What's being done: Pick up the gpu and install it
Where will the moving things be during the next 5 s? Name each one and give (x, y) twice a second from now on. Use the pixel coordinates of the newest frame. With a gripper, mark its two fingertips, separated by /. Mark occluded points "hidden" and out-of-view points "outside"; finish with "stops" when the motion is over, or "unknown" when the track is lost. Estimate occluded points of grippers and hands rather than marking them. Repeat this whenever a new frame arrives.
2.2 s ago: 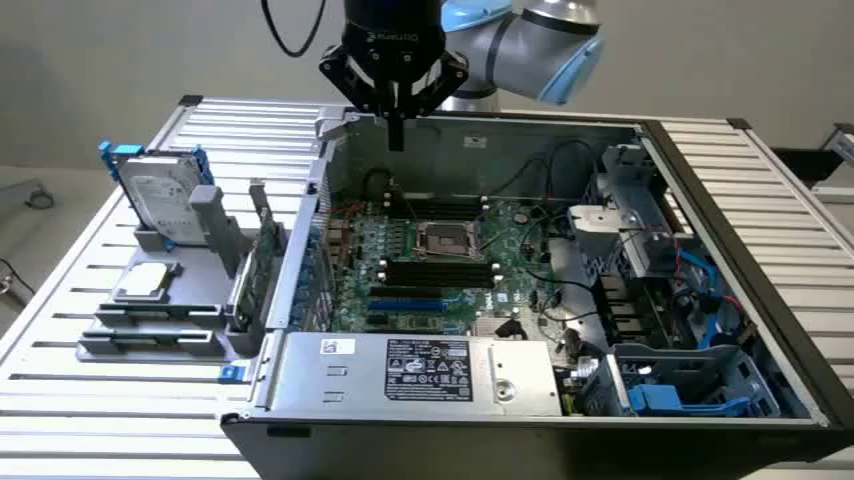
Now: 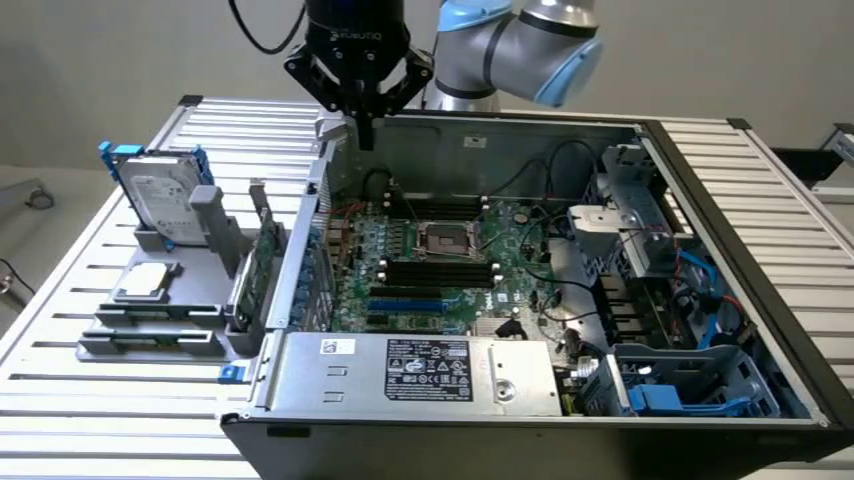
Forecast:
gripper: (368, 143)/(367, 143) (345, 144)/(344, 144) (323, 147)/(322, 147) (302, 151)/(301, 151) (286, 155)/(285, 155) (277, 158)/(277, 158) (269, 162)/(268, 162) (261, 165)/(261, 165) (256, 168)/(255, 168) (251, 172)/(250, 172) (247, 175)/(246, 175)

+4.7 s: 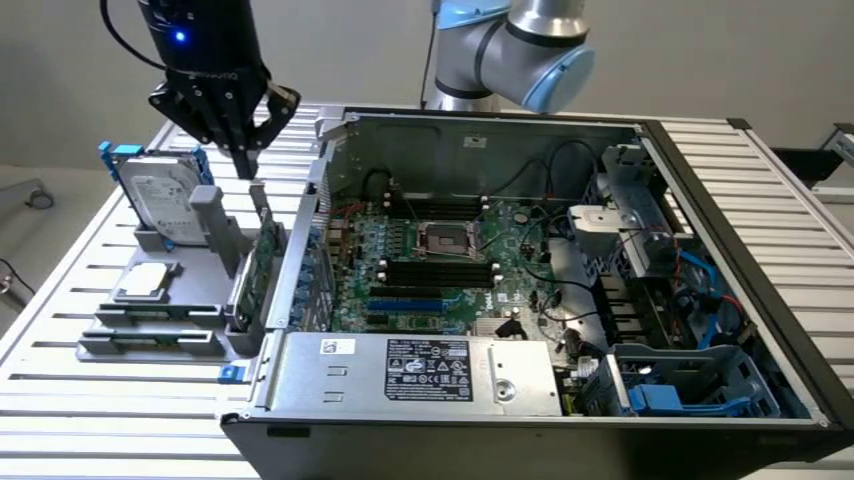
gripper: (249, 173)/(248, 173) (245, 177)/(245, 177) (240, 181)/(240, 181) (235, 185)/(235, 185) (231, 188)/(230, 188) (228, 189)/(228, 189) (228, 189)/(228, 189) (228, 189)/(228, 189) (230, 189)/(226, 189) (239, 189)/(216, 188) (242, 196)/(216, 194)

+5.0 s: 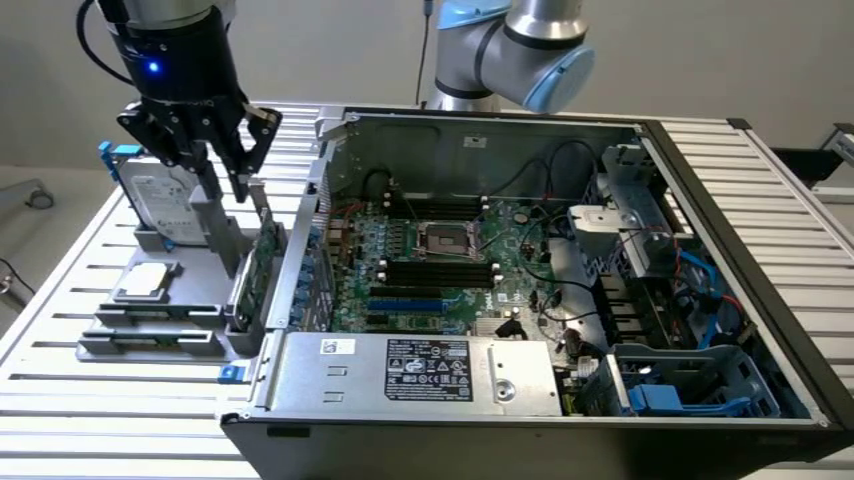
gripper: (242, 196)/(216, 194) (243, 203)/(217, 202) (245, 210)/(219, 208) (247, 216)/(221, 215) (248, 222)/(223, 222) (250, 228)/(225, 228) (252, 234)/(227, 234) (254, 240)/(229, 240) (255, 246)/(231, 246) (257, 251)/(233, 252) (257, 257)/(234, 258)

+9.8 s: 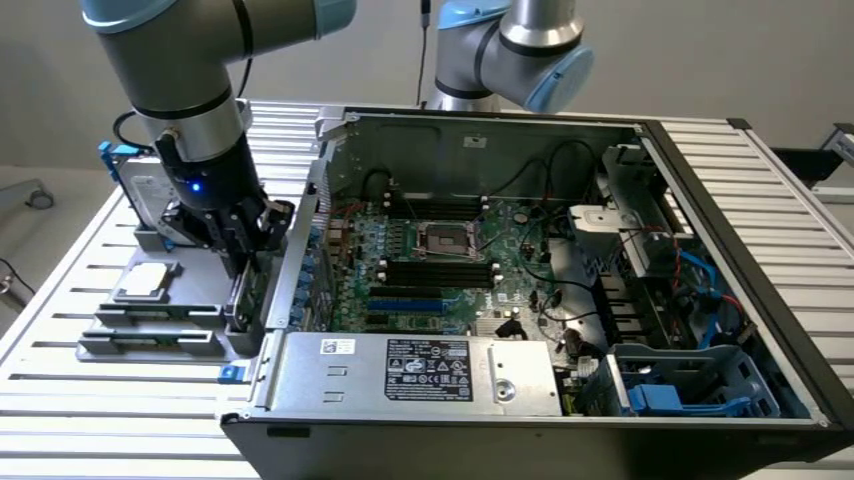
green graphics card: (254, 272) (254, 272) (252, 269) (247, 260) (242, 252) (237, 244) (241, 230) (245, 217) (249, 203) (253, 189) (269, 173)
gripper: (257, 266)/(242, 266) (257, 266)/(243, 266) (257, 266)/(243, 265) (254, 258)/(239, 257) (249, 244)/(234, 244) (244, 230)/(229, 230) (239, 215)/(223, 215) (234, 199)/(218, 199) (240, 182)/(223, 182) (258, 164)/(240, 163) (277, 145)/(258, 145)

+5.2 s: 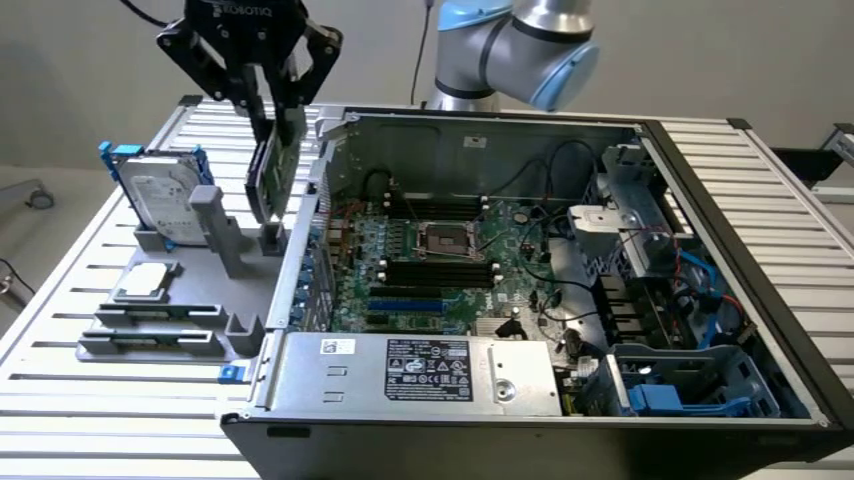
green graphics card: (276, 167) (299, 161) (322, 159) (344, 160) (371, 165) (399, 170) (425, 176) (444, 182) (449, 184) stops
gripper: (285, 138)/(266, 137) (308, 128)/(289, 127) (333, 128)/(314, 128) (358, 129)/(339, 128) (383, 134)/(365, 133) (408, 140)/(390, 140) (432, 148)/(415, 147) (449, 153)/(432, 152) (455, 156)/(438, 156) stops

